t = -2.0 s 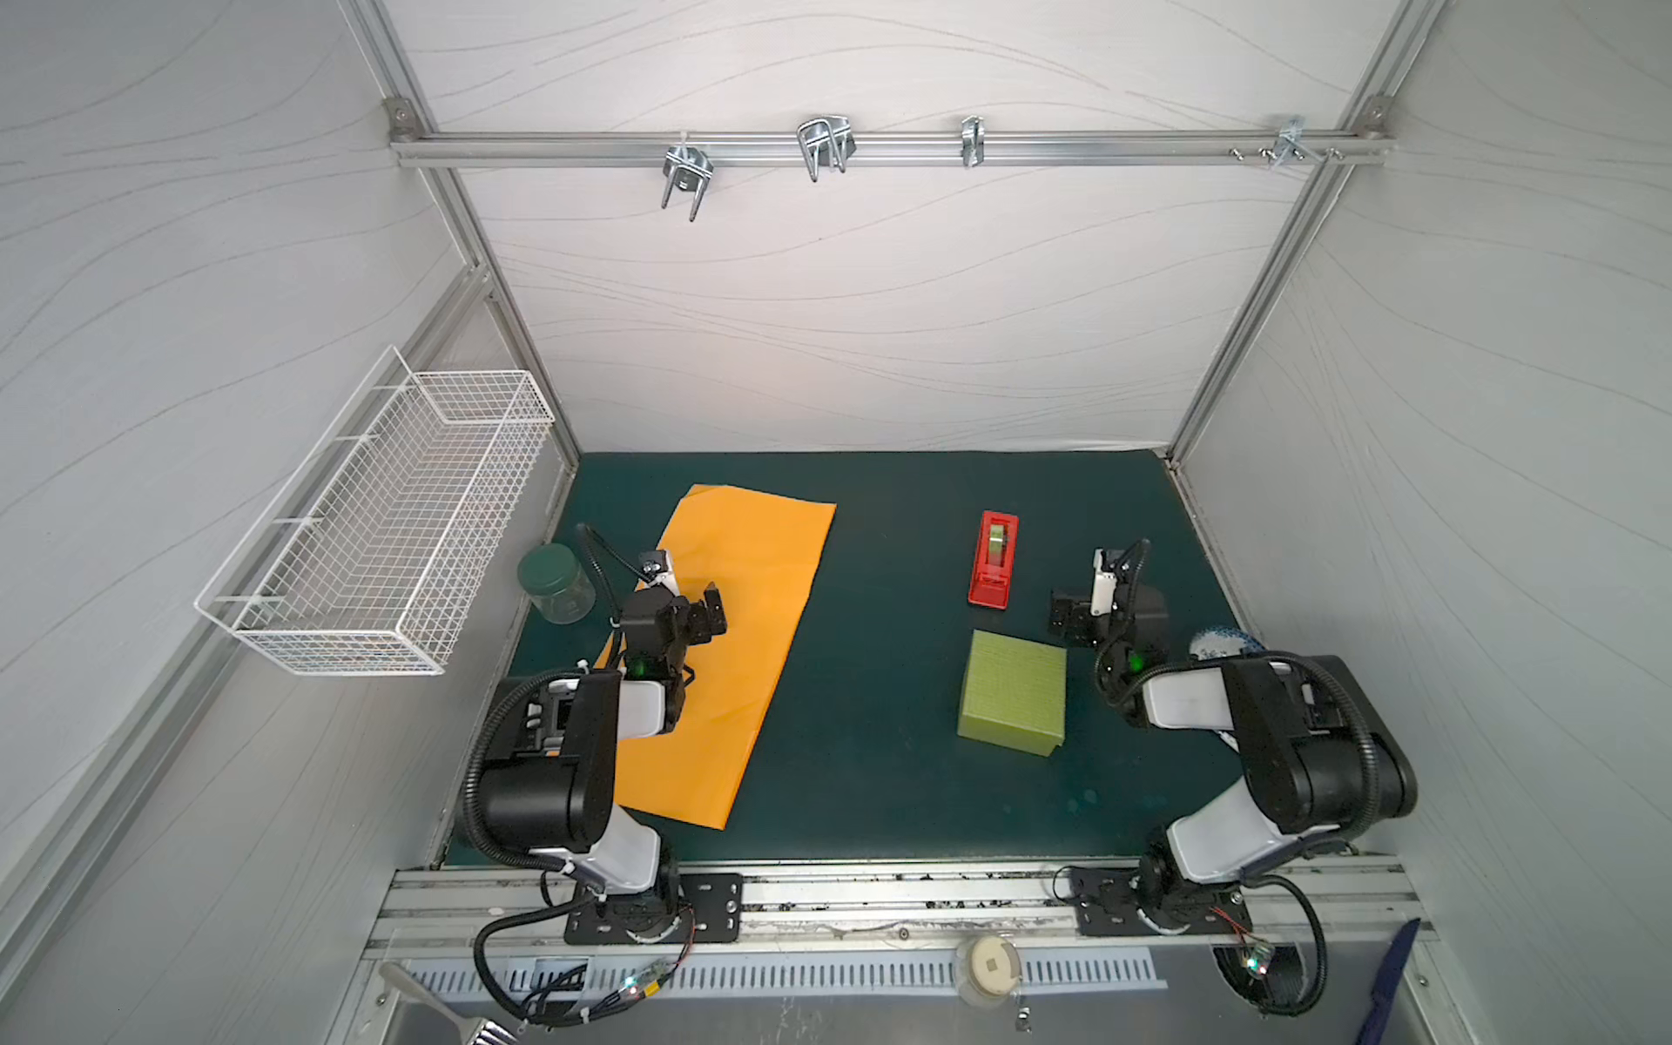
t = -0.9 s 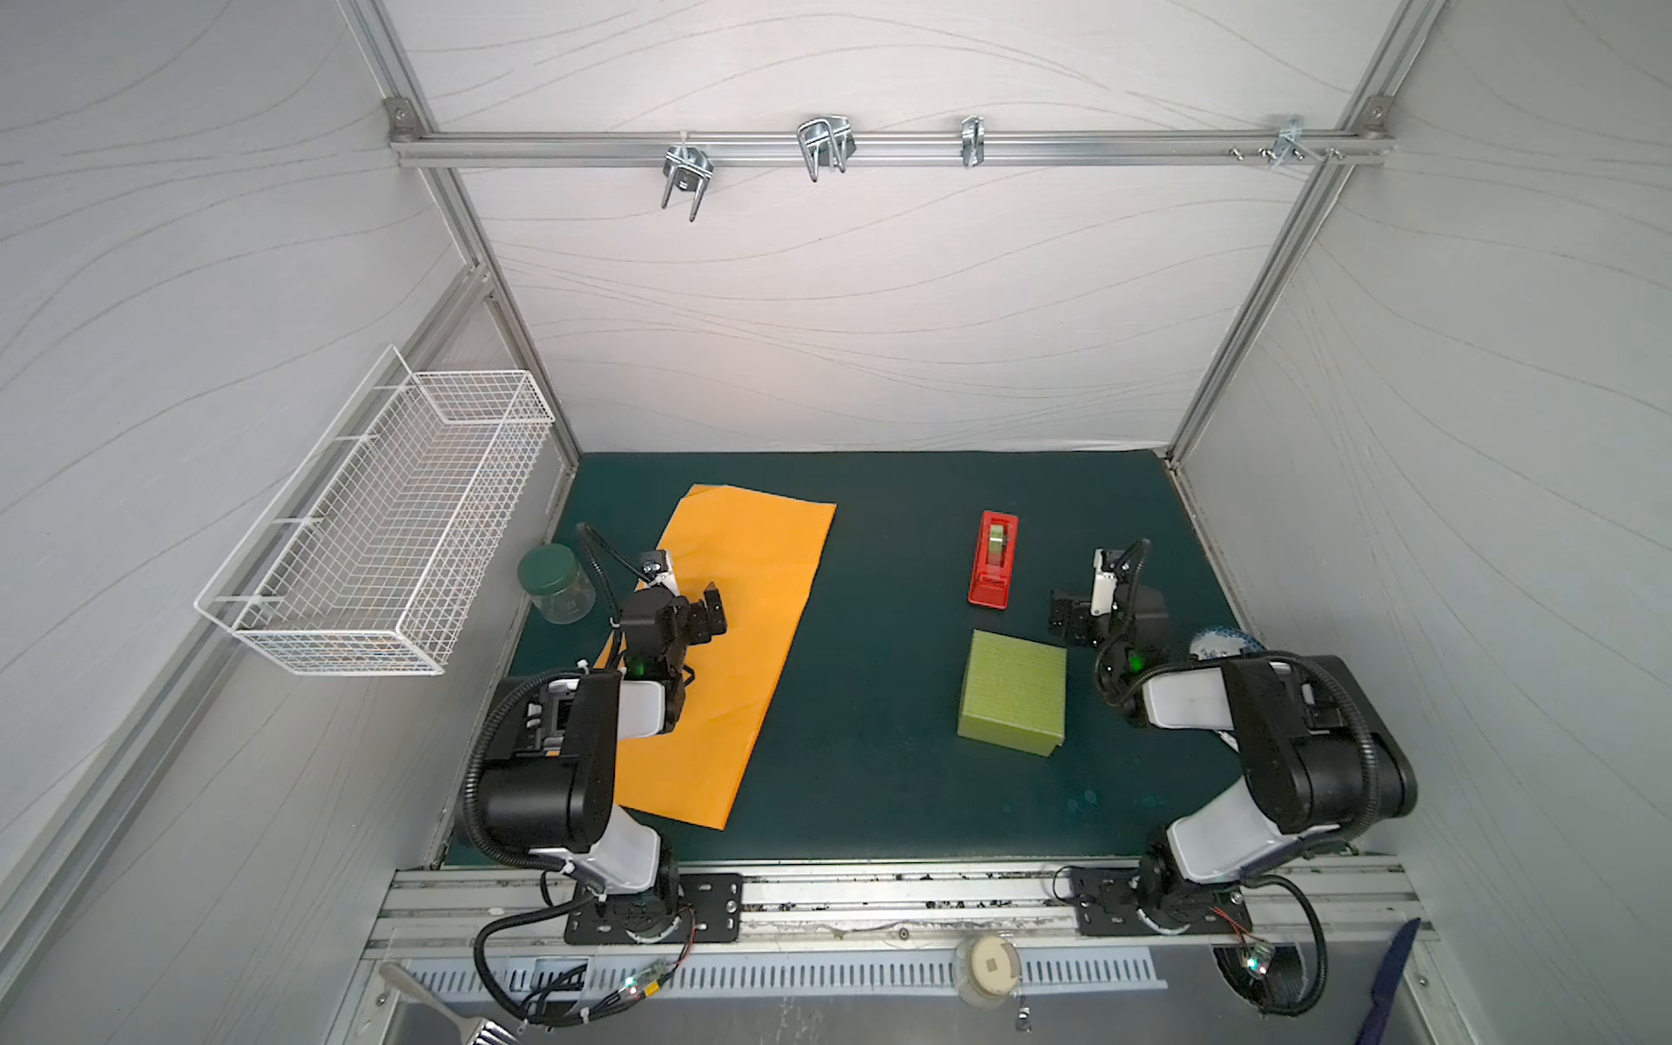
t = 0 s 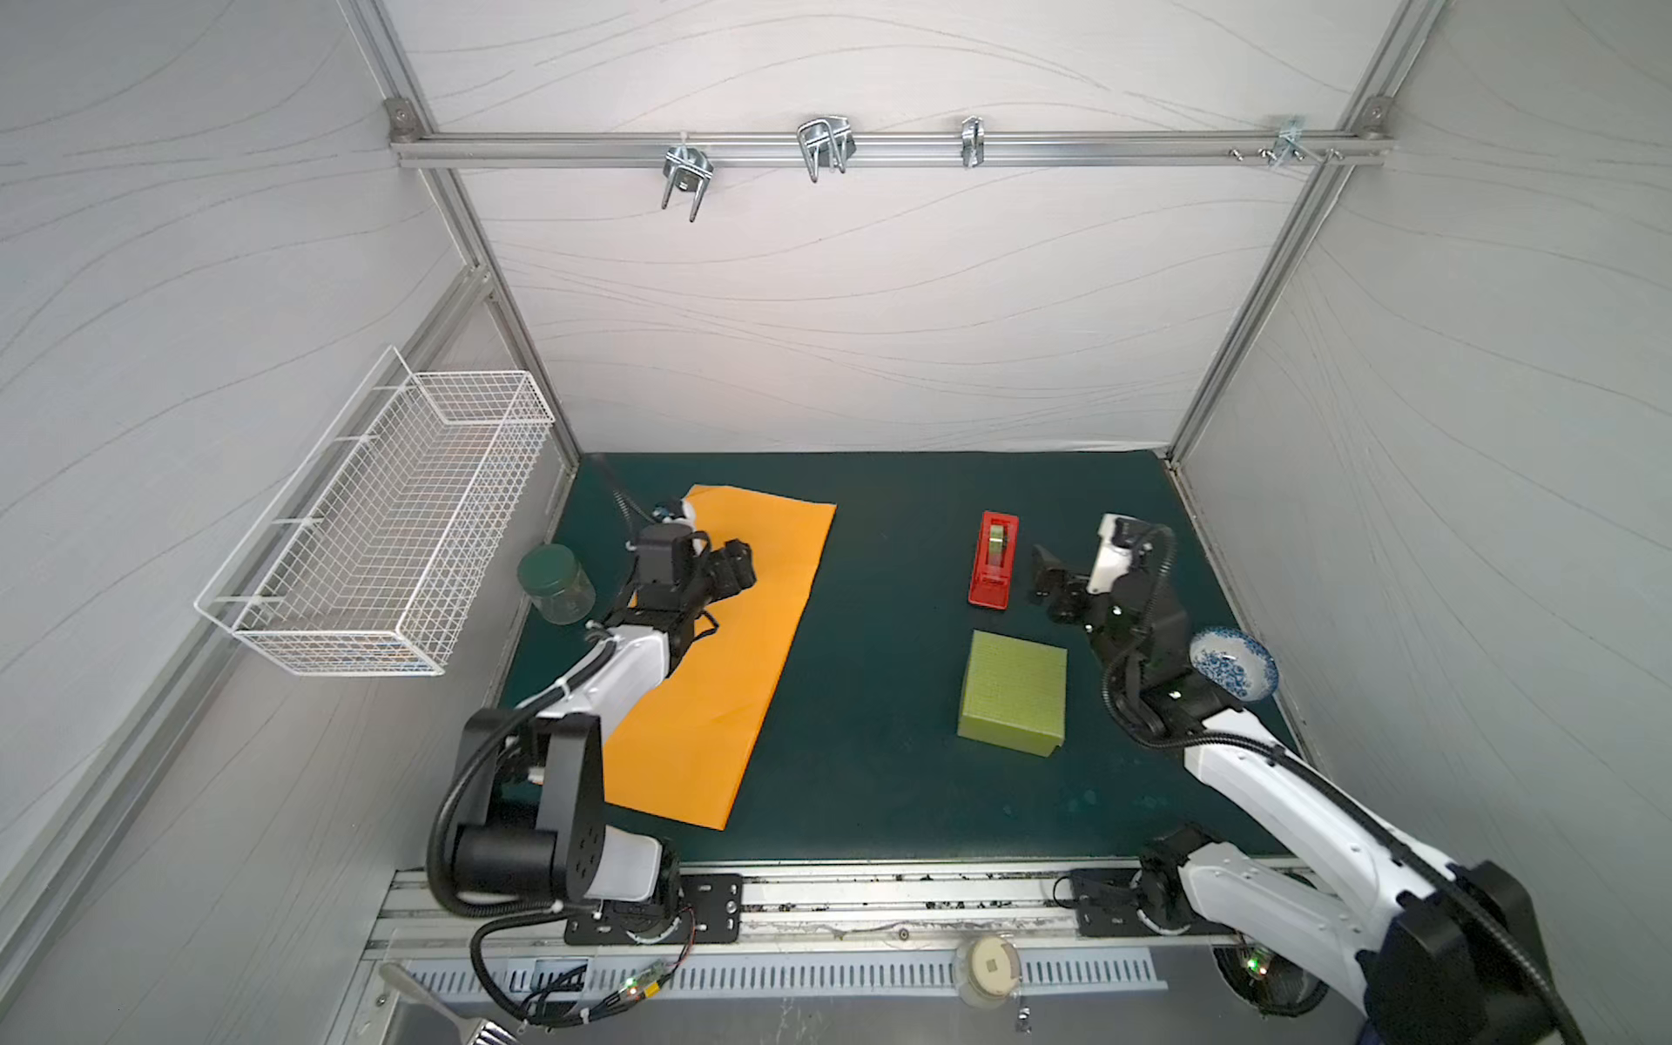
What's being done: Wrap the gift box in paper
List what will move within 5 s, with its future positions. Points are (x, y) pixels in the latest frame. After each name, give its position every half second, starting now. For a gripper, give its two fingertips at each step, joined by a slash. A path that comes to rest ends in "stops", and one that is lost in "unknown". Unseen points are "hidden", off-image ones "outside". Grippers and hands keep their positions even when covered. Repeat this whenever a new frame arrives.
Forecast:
robot's left gripper: (701, 562)/(747, 547) (781, 562)/(820, 563) (796, 557)/(826, 562) (801, 557)/(813, 560) (809, 561)/(809, 561) (875, 600)/(875, 601) (838, 572)/(869, 586) (821, 543)/(851, 559) (825, 550)/(835, 555) (838, 555)/(838, 555) (892, 624)/(892, 624)
robot's right gripper: (1037, 549)/(1103, 557) (958, 586)/(1021, 576) (957, 593)/(1018, 582) (964, 601)/(1023, 593) (966, 602)/(1025, 594) (984, 598)/(1043, 597) (1000, 592)/(1058, 597) (997, 594)/(1055, 598) (996, 595)/(1053, 599) (995, 595)/(1052, 600) (1028, 582)/(1084, 595)

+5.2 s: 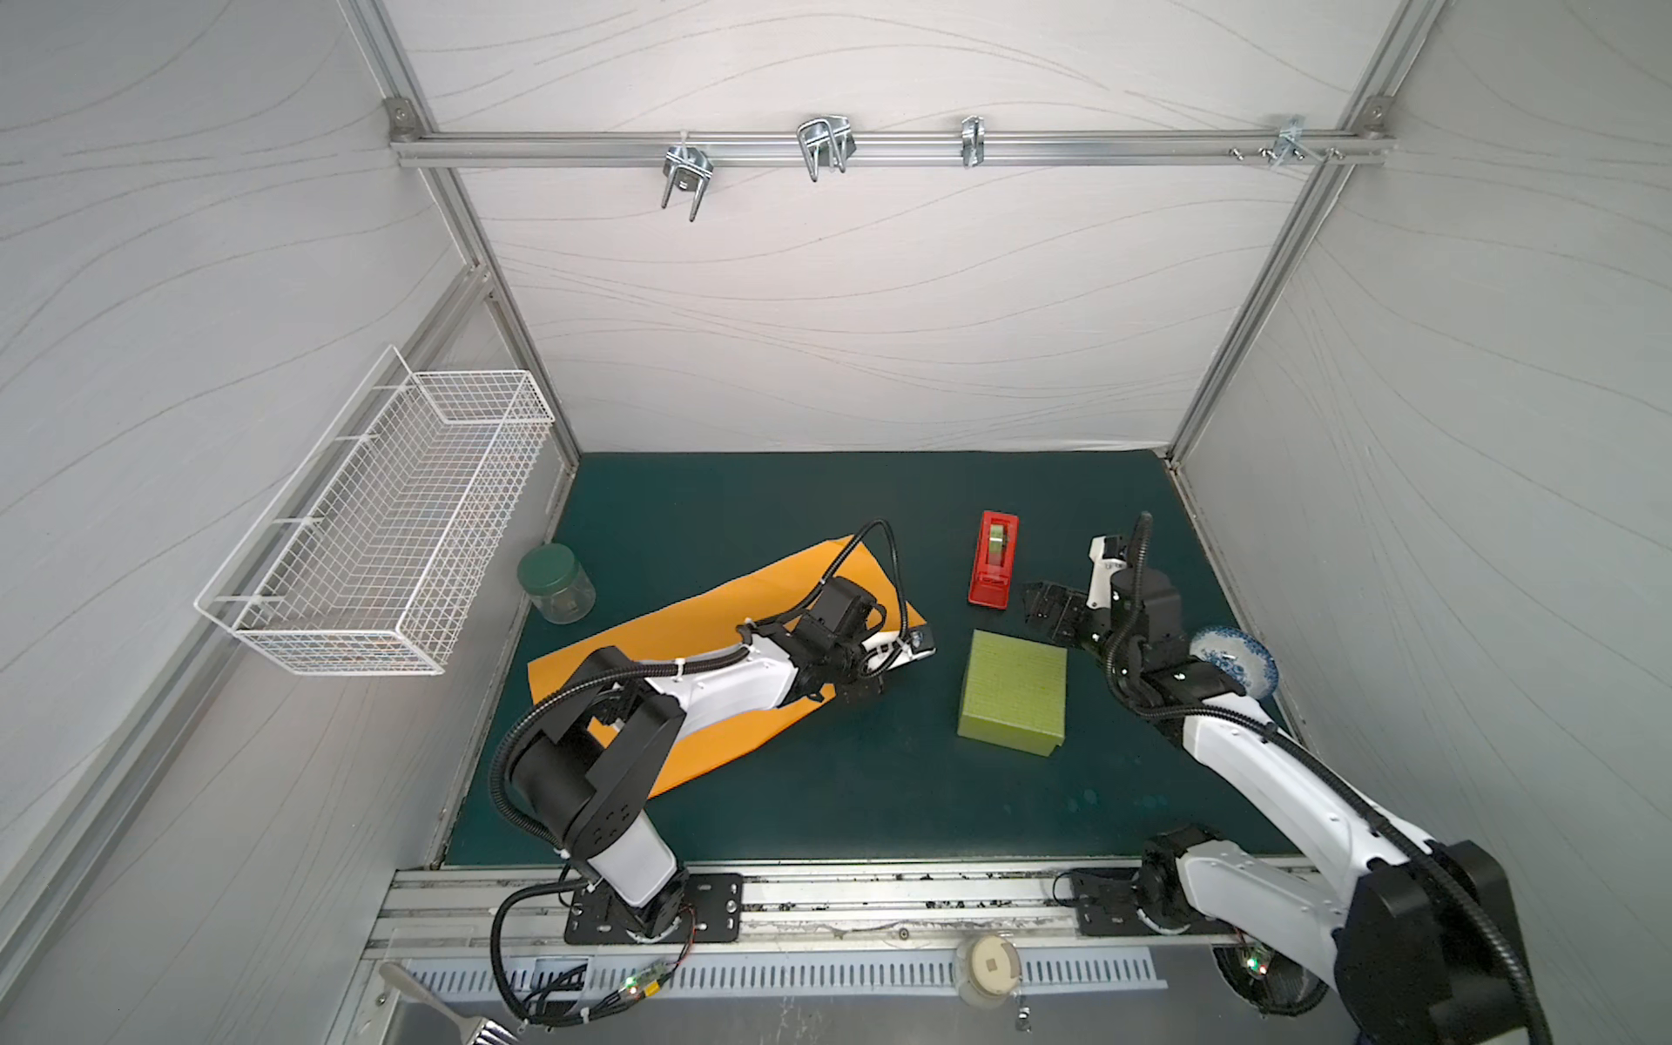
green gift box: (1014, 692) (1014, 692) (1014, 692) (1012, 689) (1009, 682) (997, 666) (950, 646) (852, 652) (779, 659) stops
robot's left gripper: (887, 663)/(887, 663) (901, 732)/(901, 732) (911, 678)/(939, 722) (963, 688)/(1000, 688) (971, 686)/(1001, 678) (961, 670)/(990, 661) (914, 660)/(942, 649) (792, 673)/(817, 654) (728, 672)/(760, 644) (712, 654)/(747, 625) (713, 652)/(747, 624)
robot's right gripper: (1025, 586)/(1080, 601) (1010, 598)/(1064, 612) (1018, 638)/(1073, 654) (1014, 684)/(1063, 707) (1011, 678)/(1047, 702) (1001, 661)/(1037, 682) (954, 638)/(991, 652) (819, 632)/(859, 636) (787, 664)/(834, 662) (919, 737)/(963, 736) (914, 724)/(953, 732)

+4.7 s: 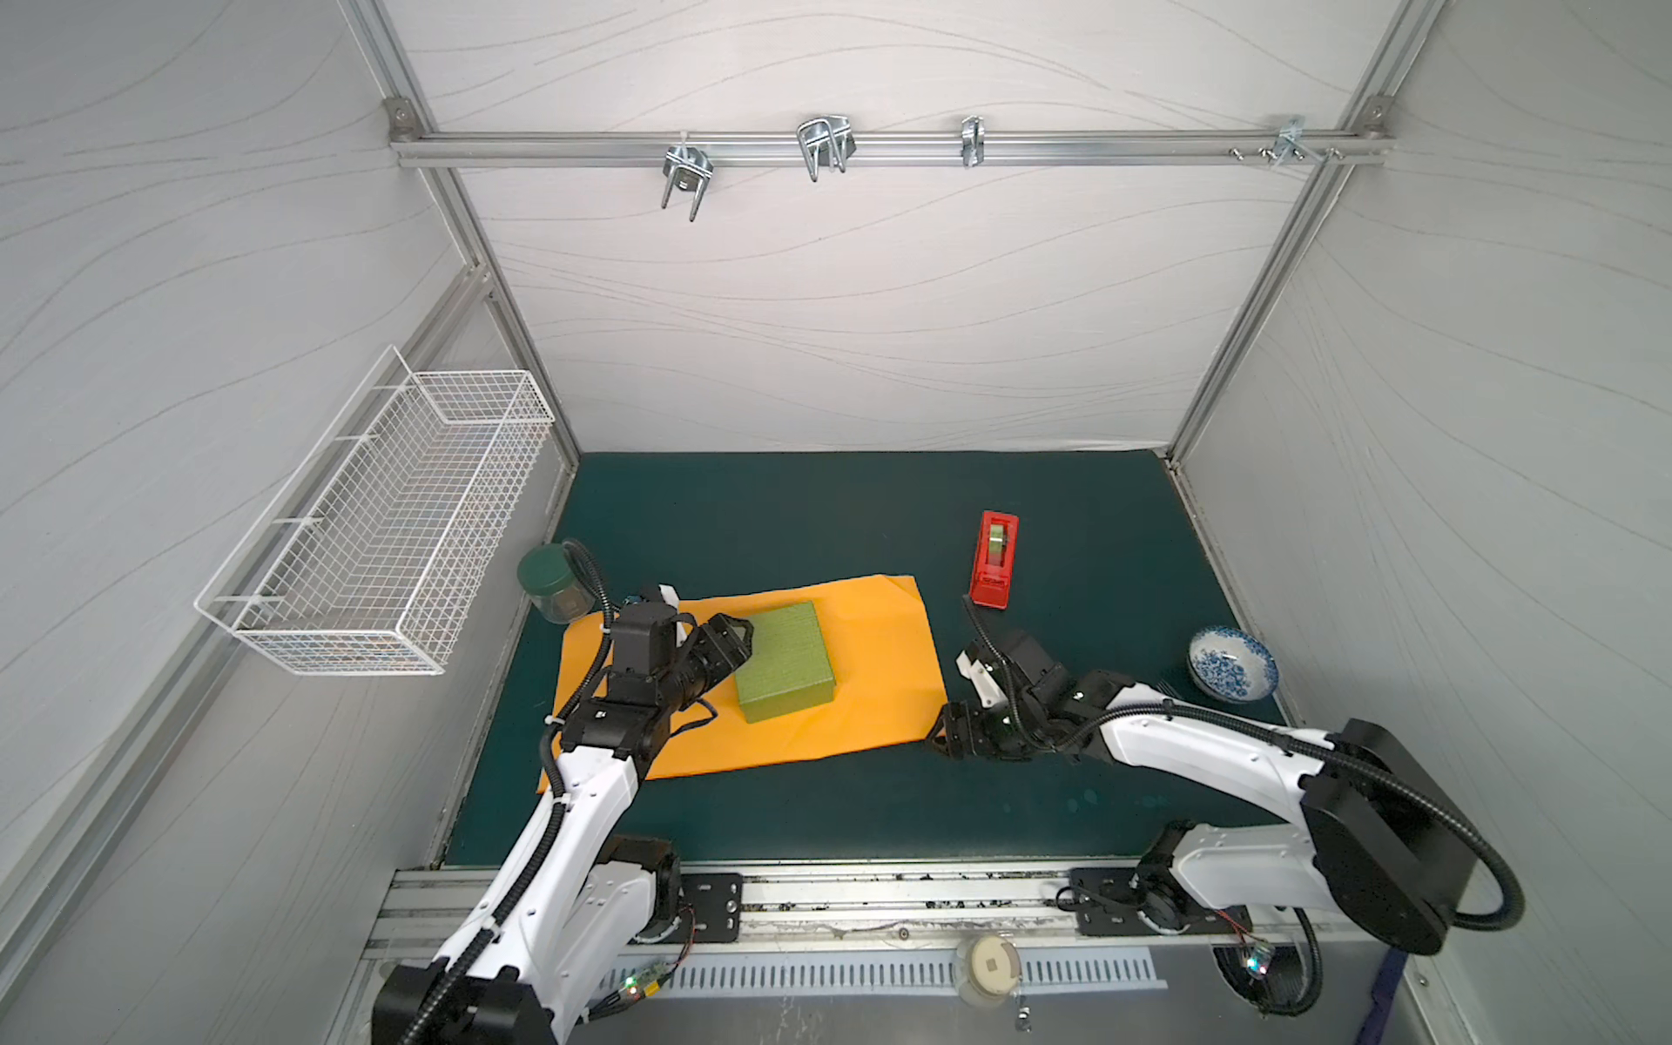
orange wrapping paper: (747, 677) (747, 677) (750, 677) (796, 686) (829, 692) (843, 691) (853, 692) stops
green gift box: (781, 661) (781, 661) (781, 661) (827, 666) (861, 670) (876, 672) (888, 675) (891, 677) (891, 677) (888, 679) (870, 676)
robot's left gripper: (712, 652)/(746, 624) (713, 653)/(747, 625) (714, 654)/(747, 626) (730, 657)/(762, 632) (749, 673)/(776, 647) (772, 643)/(794, 625) (790, 641)/(814, 624) (773, 642)/(803, 622) (749, 699)/(767, 683) (762, 730)/(780, 716) (760, 703)/(785, 683)
robot's right gripper: (922, 742)/(966, 743) (912, 718)/(944, 728) (929, 719)/(938, 724) (974, 701)/(974, 701) (1027, 706)/(1027, 706) (1040, 734)/(1040, 734) (1047, 754)/(1052, 756) (1010, 684)/(1056, 697) (906, 686)/(948, 687) (890, 694)/(928, 698) (863, 695)/(902, 699)

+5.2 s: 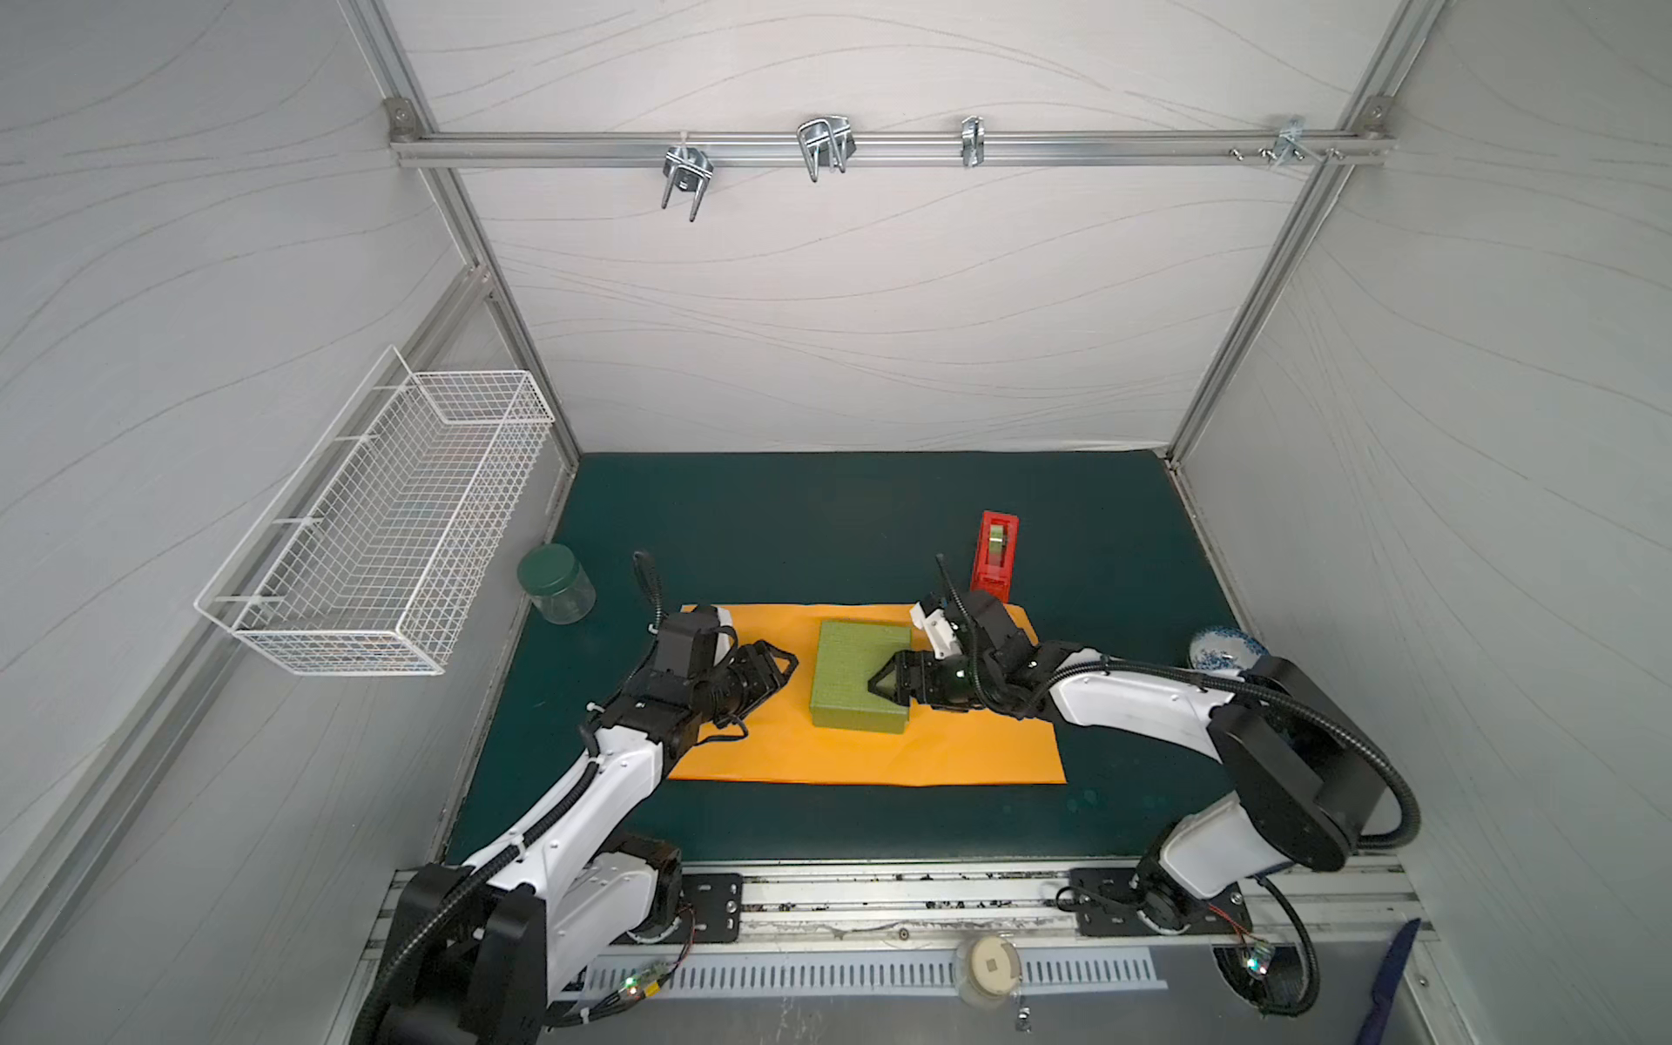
robot's left gripper: (768, 680)/(795, 658) (805, 681)/(829, 663) (804, 678)/(828, 661) (789, 664)/(819, 646) (801, 654)/(831, 638) (804, 653)/(833, 637) (803, 653)/(832, 637) (848, 659)/(876, 650) stops
robot's right gripper: (866, 682)/(904, 688) (861, 669)/(894, 674) (860, 669)/(892, 674) (958, 619)/(998, 632) (998, 637)/(1041, 657) (996, 656)/(1030, 674) (1009, 673)/(1043, 693) (1012, 703)/(1053, 725) (993, 713)/(1028, 733) (996, 710)/(1022, 724) (1002, 703)/(1012, 708)

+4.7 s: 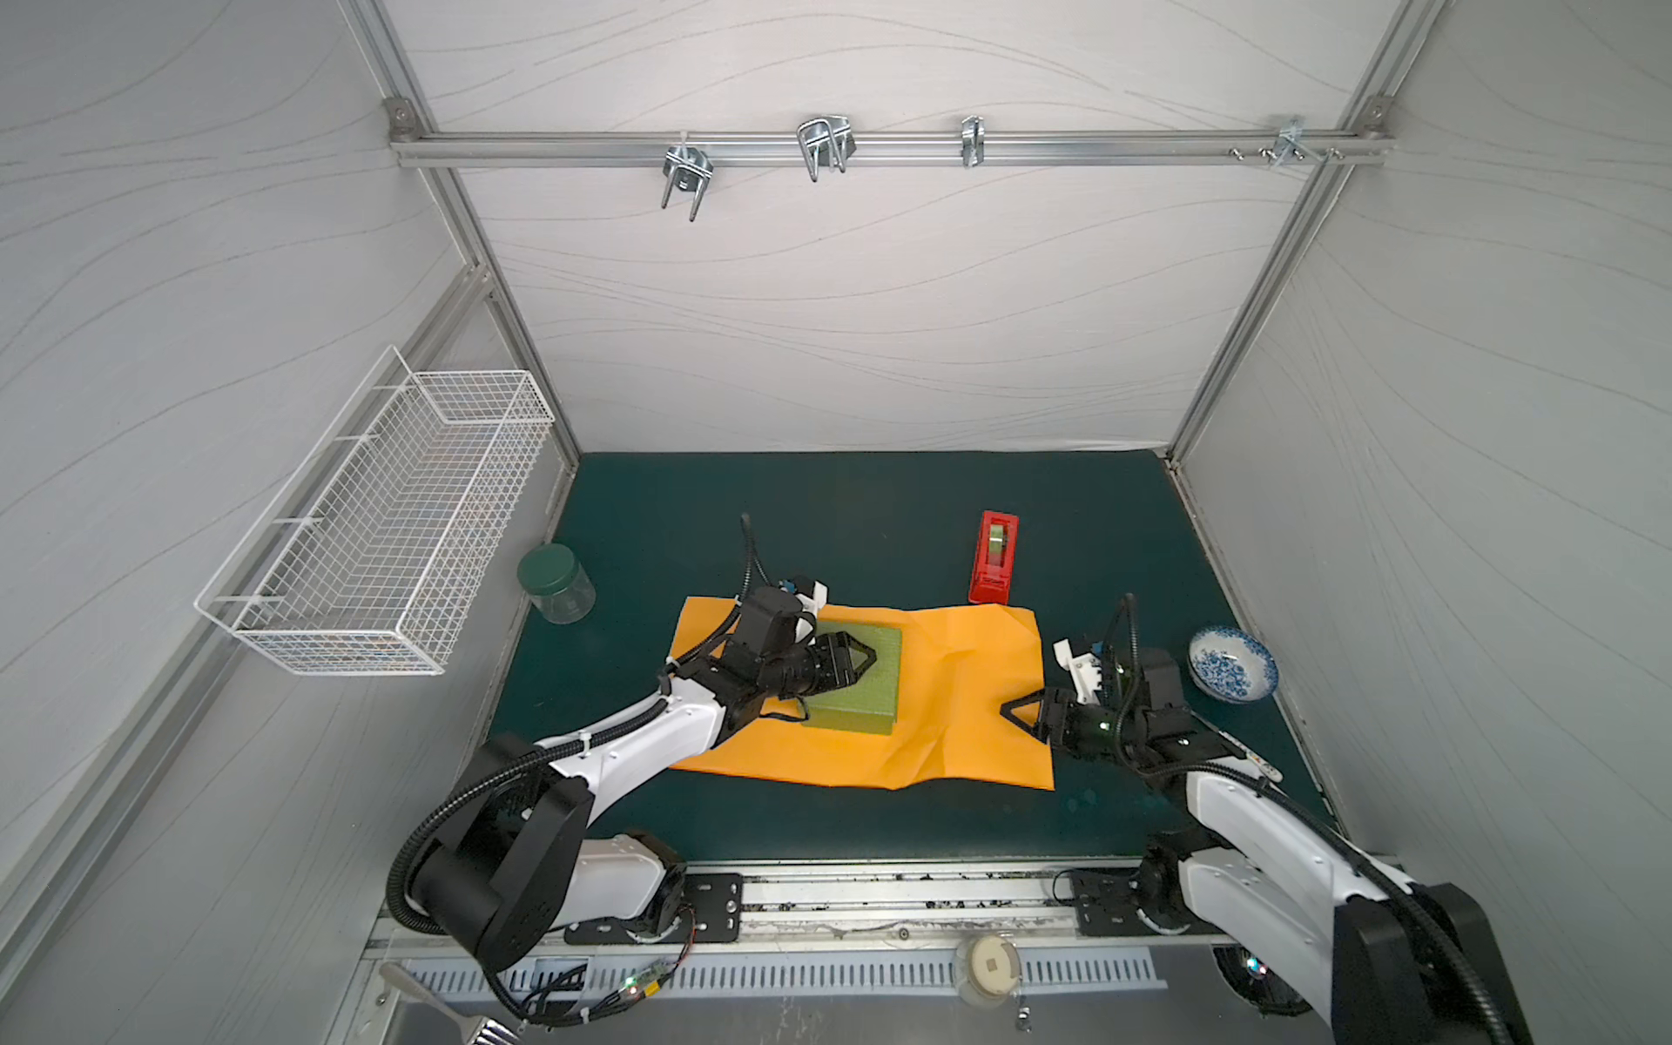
orange wrapping paper: (854, 695) (854, 695) (843, 692) (826, 692) (818, 692) (814, 692) (812, 692) (811, 692) (810, 692) (802, 690) (793, 688)
robot's left gripper: (846, 661)/(872, 653) (846, 661)/(872, 653) (846, 660)/(871, 652) (847, 659)/(876, 645) (904, 630)/(930, 620) (916, 627)/(940, 620) (915, 622)/(924, 620) (915, 616)/(925, 615) (917, 614)/(918, 614) (894, 615)/(894, 615) (853, 613)/(853, 613)
robot's right gripper: (999, 711)/(1016, 719) (1000, 697)/(1006, 700) (977, 693)/(978, 693) (935, 678)/(937, 679) (920, 679)/(922, 679) (914, 683)/(916, 683) (907, 680)/(910, 680) (904, 685)/(907, 685) (901, 682)/(907, 681) (910, 670)/(931, 665) (919, 659)/(962, 659)

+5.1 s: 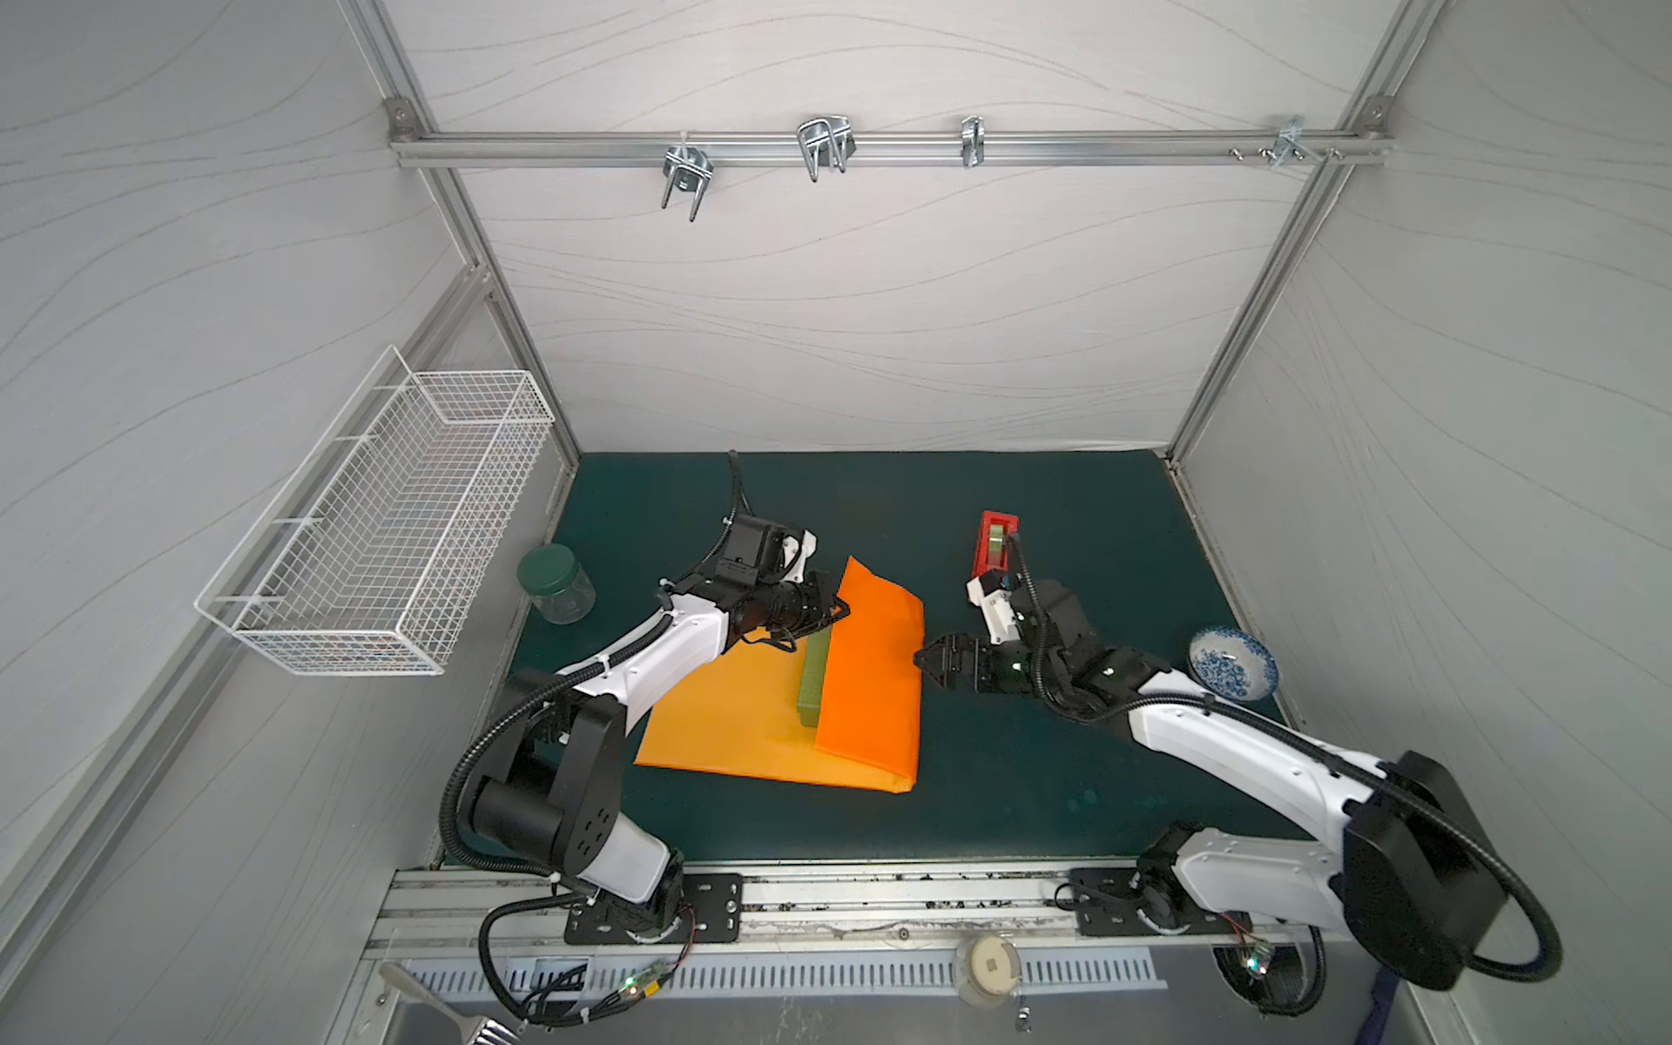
orange wrapping paper: (792, 687) (790, 687) (787, 687) (783, 687) (781, 687) (781, 687) (781, 687) (781, 687) (792, 684) (808, 688) (825, 692)
robot's left gripper: (847, 609)/(848, 608) (834, 612)/(835, 612) (823, 611)/(824, 610) (816, 614)/(816, 613) (812, 615)/(812, 614) (808, 616)/(809, 616) (784, 636)/(812, 619) (796, 659)/(823, 644) (821, 651)/(836, 643) (845, 658)/(859, 650) (843, 667)/(865, 654)
robot's right gripper: (912, 657)/(958, 659) (886, 656)/(934, 663) (869, 655)/(916, 663) (863, 662)/(910, 669) (859, 662)/(906, 670) (855, 660)/(901, 668) (855, 661)/(901, 669) (855, 661)/(901, 669) (857, 660)/(903, 667) (882, 658)/(925, 665) (885, 659)/(926, 665)

